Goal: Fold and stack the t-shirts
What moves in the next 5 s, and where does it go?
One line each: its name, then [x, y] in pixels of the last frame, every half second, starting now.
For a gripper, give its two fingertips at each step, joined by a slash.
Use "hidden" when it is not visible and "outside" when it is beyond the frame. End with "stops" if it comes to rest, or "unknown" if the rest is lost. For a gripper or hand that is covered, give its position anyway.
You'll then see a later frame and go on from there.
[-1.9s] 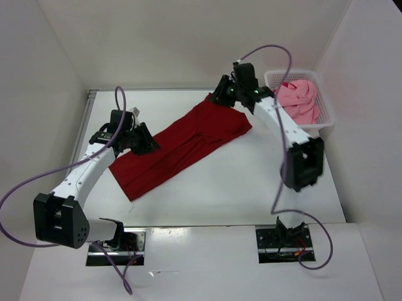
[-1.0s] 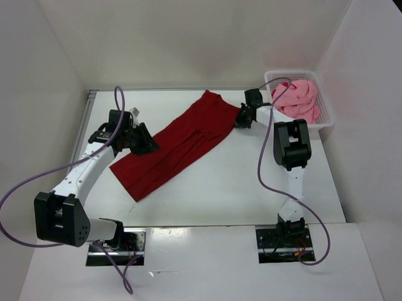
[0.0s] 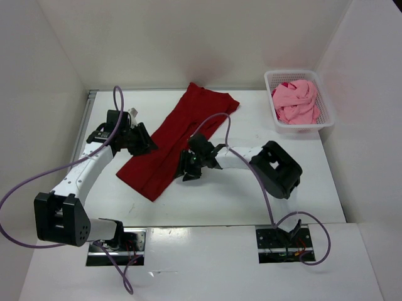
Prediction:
dark red t-shirt: [177, 140] [186, 141] [195, 143] [203, 144] [203, 144] [204, 138] [205, 130] stops
robot's left gripper: [151, 151]/[158, 148] [153, 157]/[159, 154] [166, 187]/[174, 185] [169, 198]/[175, 197] [173, 199]/[173, 199] [170, 179]/[170, 179] [178, 134]/[178, 134] [176, 129]/[182, 125] [185, 158]/[190, 155] [180, 166]/[186, 164] [176, 168]/[184, 164]
robot's right gripper: [175, 177]/[183, 179] [191, 174]/[191, 174] [221, 180]/[228, 184] [221, 200]/[225, 202] [219, 204]/[219, 204] [226, 185]/[226, 185] [229, 139]/[229, 139] [230, 128]/[232, 130] [214, 138]/[214, 138] [226, 162]/[226, 162] [226, 157]/[232, 161]

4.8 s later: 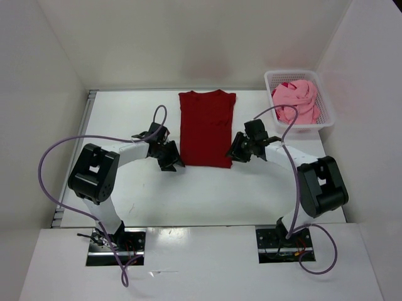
dark red t-shirt: [207, 129] [207, 129] [207, 129] [203, 141] [201, 149] [201, 142] [201, 142] [201, 142] [201, 142] [201, 142] [201, 136]
robot's left gripper: [176, 170]/[184, 166] [176, 165]/[184, 159] [182, 163]/[183, 163] [176, 174]/[176, 174] [175, 143]/[175, 143] [178, 125]/[180, 124] [176, 124]/[182, 120] [183, 157]/[190, 152] [169, 147]/[181, 139] [169, 144]/[180, 138] [183, 133]/[183, 133]
robot's right gripper: [226, 156]/[231, 159] [226, 164]/[233, 167] [228, 167]/[228, 167] [222, 181]/[222, 181] [226, 145]/[226, 145] [226, 126]/[226, 126] [227, 120]/[227, 120] [212, 130]/[212, 130] [208, 119]/[213, 122] [218, 123]/[224, 126] [223, 139]/[230, 143]

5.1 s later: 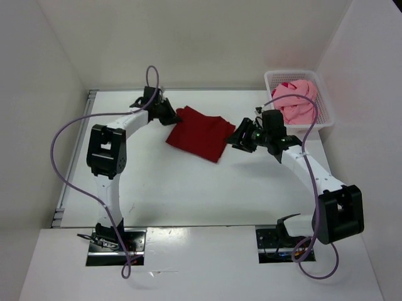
dark red t-shirt: [200, 134] [133, 119] [99, 112] stops
light pink t-shirt: [296, 102] [296, 102] [296, 102] [296, 103] [295, 103] [295, 103] [293, 103] [276, 95] [242, 131] [209, 168] [204, 174]
robot's left gripper: [180, 121]/[180, 121] [97, 127]/[100, 118] [102, 138]/[107, 122] [154, 138]/[163, 130] [166, 155]/[176, 149] [167, 157]/[177, 151] [168, 151]/[178, 144] [152, 137]/[162, 128] [135, 134]/[143, 123] [144, 157]/[154, 148] [145, 172]/[153, 166]
robot's right gripper: [225, 141]/[232, 145] [226, 143]/[232, 147] [229, 138]/[230, 139] [282, 90]/[288, 95] [279, 105]/[286, 113] [279, 97]/[285, 104] [283, 96]/[283, 96] [266, 33]/[266, 33] [228, 72]/[228, 72] [251, 122]/[254, 127] [205, 149]/[205, 149]

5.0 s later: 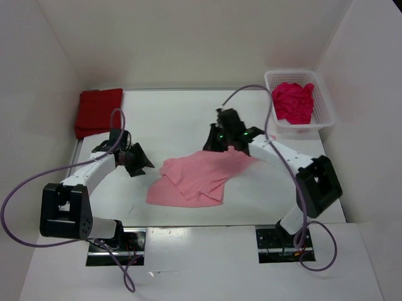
light pink t-shirt: [204, 174] [204, 174] [204, 174] [206, 171] [213, 151] [240, 104] [211, 125] [204, 80] [199, 95] [204, 123] [206, 128]
robot's left gripper: [145, 172]/[153, 166] [147, 185]/[155, 178] [153, 190]/[156, 188] [156, 181]/[156, 181] [152, 128]/[152, 128] [124, 77]/[124, 77] [128, 84]/[128, 84] [119, 55]/[119, 55] [124, 102]/[124, 102] [125, 155]/[126, 151] [133, 160]/[137, 154]
robot's right gripper: [205, 149]/[205, 149] [163, 173]/[172, 171] [169, 174]/[175, 172] [172, 166]/[172, 166] [241, 90]/[241, 90] [301, 31]/[301, 31] [255, 35]/[255, 35] [263, 14]/[263, 14] [256, 103]/[256, 103] [250, 162]/[250, 162] [250, 160]/[250, 160]

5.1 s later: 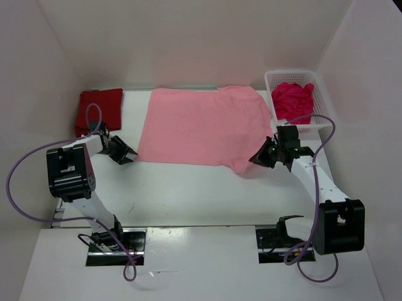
light pink t-shirt: [206, 128] [204, 130] [197, 139] [198, 138] [198, 134] [199, 130] [199, 129] [199, 129] [199, 131] [199, 143] [200, 150]
robot's left gripper: [133, 160]/[137, 154] [139, 157]/[139, 157] [123, 168]/[123, 168] [123, 161]/[123, 161] [127, 150]/[127, 150] [130, 136]/[130, 136] [126, 138]/[130, 130] [129, 161]/[133, 154] [132, 157]/[132, 157] [123, 172]/[123, 172] [121, 183]/[126, 169]
robot's right gripper: [250, 160]/[250, 160] [251, 158]/[251, 158] [252, 174]/[252, 174] [253, 158]/[253, 158] [251, 128]/[251, 128] [254, 109]/[254, 109] [251, 112]/[256, 115] [263, 153]/[266, 155] [265, 156]/[265, 156] [274, 161]/[274, 161] [271, 161]/[276, 168]

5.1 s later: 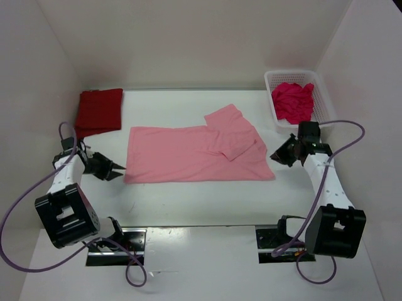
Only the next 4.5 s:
robot's left gripper: [123, 173]/[125, 169] [163, 157]/[163, 157] [161, 167]/[161, 167] [159, 168]/[159, 168] [160, 164]/[160, 164] [160, 167]/[160, 167] [157, 168]/[157, 168] [158, 168]/[158, 168] [159, 166]/[159, 166] [173, 165]/[173, 165]
robot's right gripper: [271, 157]/[271, 157] [236, 162]/[236, 162] [233, 157]/[233, 157] [223, 133]/[223, 133] [232, 149]/[232, 149] [232, 146]/[232, 146] [225, 127]/[225, 127] [229, 143]/[229, 143] [219, 130]/[219, 130] [231, 157]/[231, 157]

